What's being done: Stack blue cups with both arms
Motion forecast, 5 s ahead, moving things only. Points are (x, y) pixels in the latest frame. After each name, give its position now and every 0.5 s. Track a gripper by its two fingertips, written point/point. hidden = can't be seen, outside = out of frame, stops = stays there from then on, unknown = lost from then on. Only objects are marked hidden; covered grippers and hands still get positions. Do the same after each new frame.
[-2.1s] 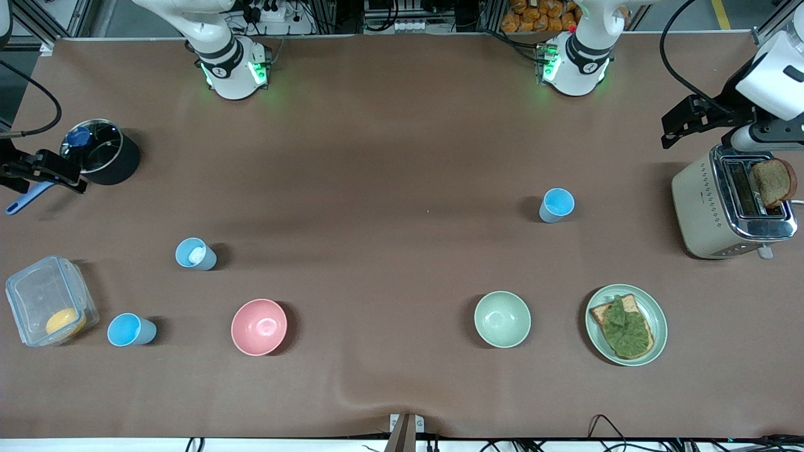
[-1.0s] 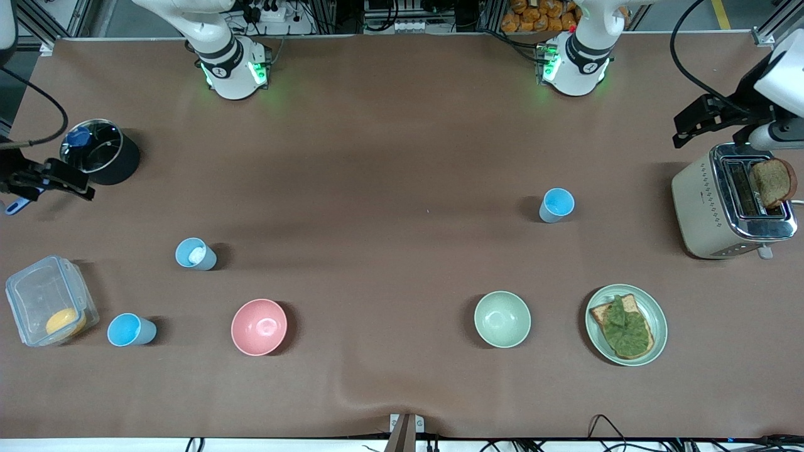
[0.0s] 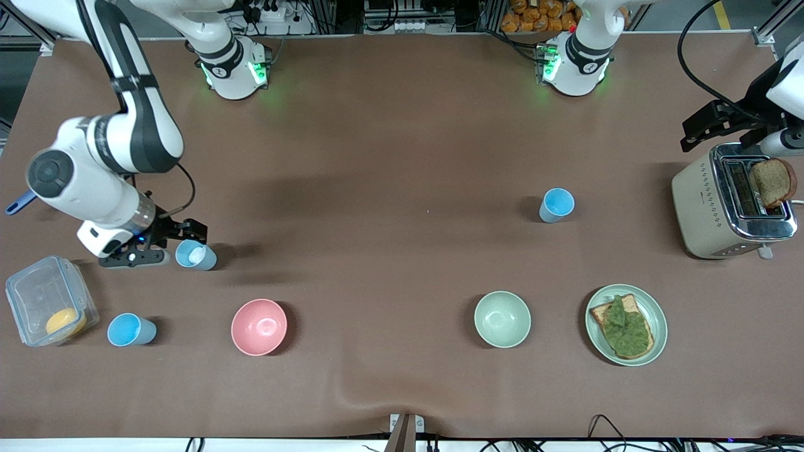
pale blue cup with white inside: (195, 254) (196, 255) (198, 256) (206, 255) (259, 245) hidden hidden hidden hidden (396, 213) (396, 213)
robot's right gripper: (166, 244)/(203, 241) (189, 251)/(220, 249) (204, 251)/(215, 250) (207, 250)/(209, 250) (271, 237)/(272, 237) (355, 234)/(357, 234) (389, 224)/(391, 225) (408, 213)/(409, 213) (397, 213)/(418, 218) (364, 216)/(401, 225) (271, 251)/(312, 260)

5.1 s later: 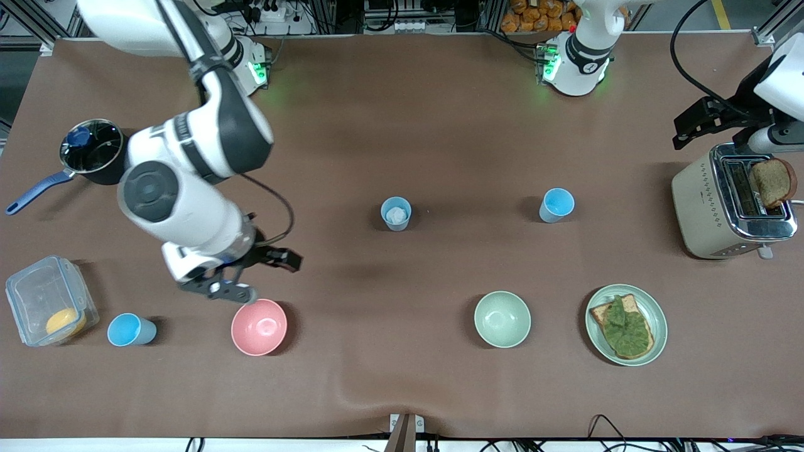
robot's left gripper: (678, 145)/(733, 143) (677, 145)/(732, 143) (675, 145)/(730, 143) (671, 145)/(726, 144) (669, 150)/(723, 149) (652, 168)/(703, 168) (620, 169)/(670, 172) (596, 187)/(641, 194) (545, 208)/(585, 214) (526, 210)/(562, 210) (521, 208)/(555, 207)
robot's right gripper: (253, 259)/(294, 267) (178, 272)/(223, 277) (72, 212)/(127, 212) (33, 174)/(91, 174) (32, 184)/(86, 184) (30, 182)/(81, 185) (31, 183)/(82, 187) (27, 183)/(78, 188) (15, 189)/(66, 195) (22, 194)/(73, 198) (26, 194)/(77, 199)

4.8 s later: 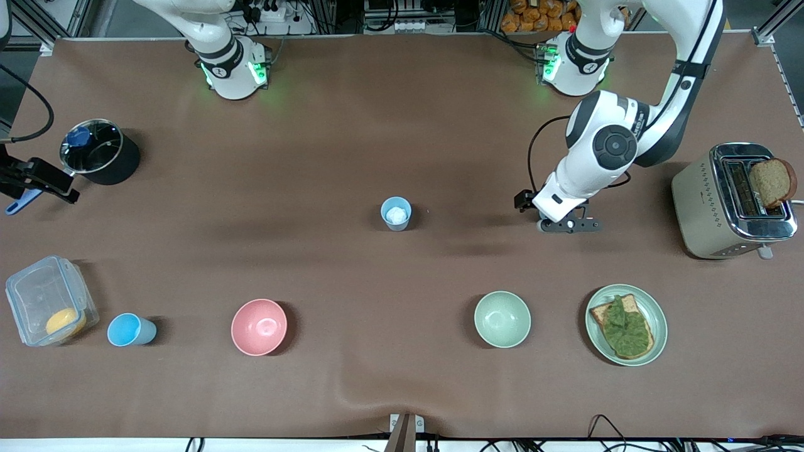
bright blue cup: hidden hidden hidden hidden hidden (543, 211) (499, 189) (452, 165) (434, 173) (417, 184) (401, 195)
robot's left gripper: (522, 209)/(557, 209) (519, 207)/(553, 206) (519, 206)/(548, 205) (530, 206)/(540, 205) (543, 206)/(544, 206) (533, 205)/(534, 205) (487, 177)/(489, 178) (439, 150)/(440, 150) (405, 168)/(407, 169) (395, 176)/(396, 176) (390, 187)/(391, 187)

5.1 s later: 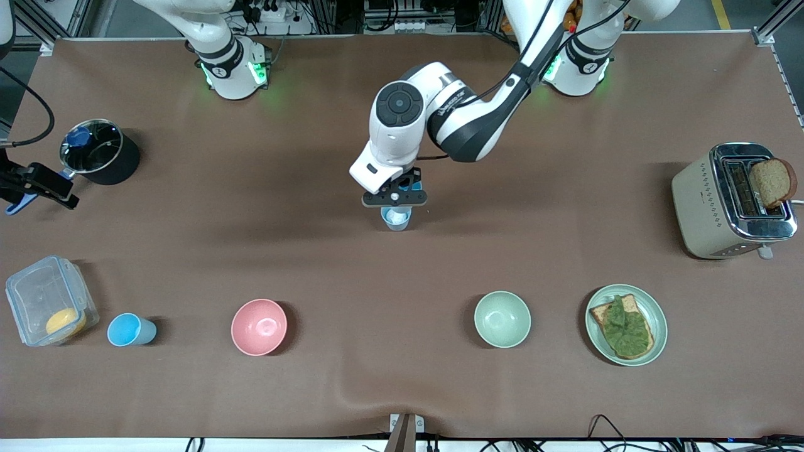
robot's left gripper: (388, 188)/(389, 188) (383, 195)/(385, 195) (384, 196)/(385, 196) (381, 199)/(384, 198) (371, 201)/(394, 199) (364, 200)/(402, 197) (481, 186)/(525, 185) (605, 143)/(656, 143) (666, 128)/(719, 129) (666, 123)/(720, 124) (678, 123)/(734, 121)

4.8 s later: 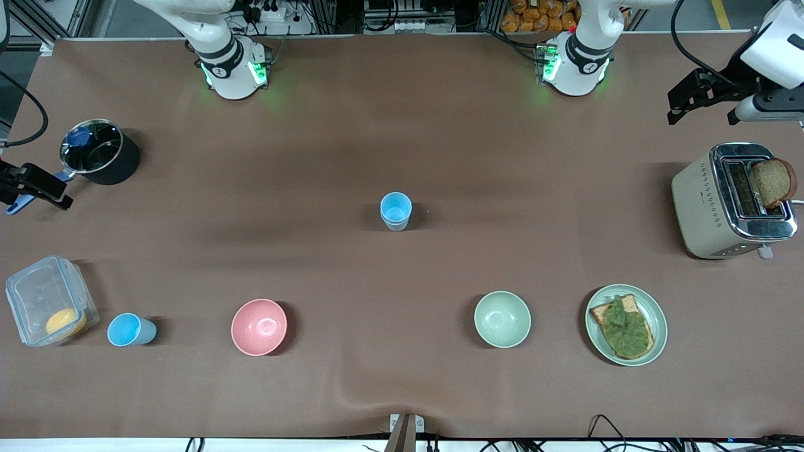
robot's left gripper: (672, 121)/(727, 120) (703, 124)/(759, 120) (687, 144)/(742, 141) (682, 145)/(736, 140) (677, 144)/(731, 139) stops
robot's right gripper: (16, 200)/(67, 205) (15, 200)/(67, 205) (14, 199)/(66, 205) (17, 193)/(68, 197) (22, 178)/(75, 181) (27, 179)/(80, 181) (23, 179)/(76, 181) (34, 181)/(89, 181) (15, 179)/(72, 180) outside/(42, 176) outside/(51, 169)

